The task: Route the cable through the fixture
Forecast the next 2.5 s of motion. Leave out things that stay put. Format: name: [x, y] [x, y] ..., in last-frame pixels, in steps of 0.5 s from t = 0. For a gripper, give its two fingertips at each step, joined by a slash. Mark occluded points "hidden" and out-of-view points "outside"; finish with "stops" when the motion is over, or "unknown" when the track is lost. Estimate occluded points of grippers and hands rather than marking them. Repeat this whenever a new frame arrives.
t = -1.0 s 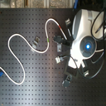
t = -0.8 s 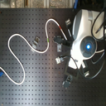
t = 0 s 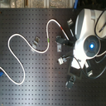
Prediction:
robot gripper: [73, 48]/[75, 47] [74, 47]/[75, 46] [73, 47]/[75, 45] [72, 48]/[73, 46] [71, 49]/[72, 48] [71, 49]/[72, 48]

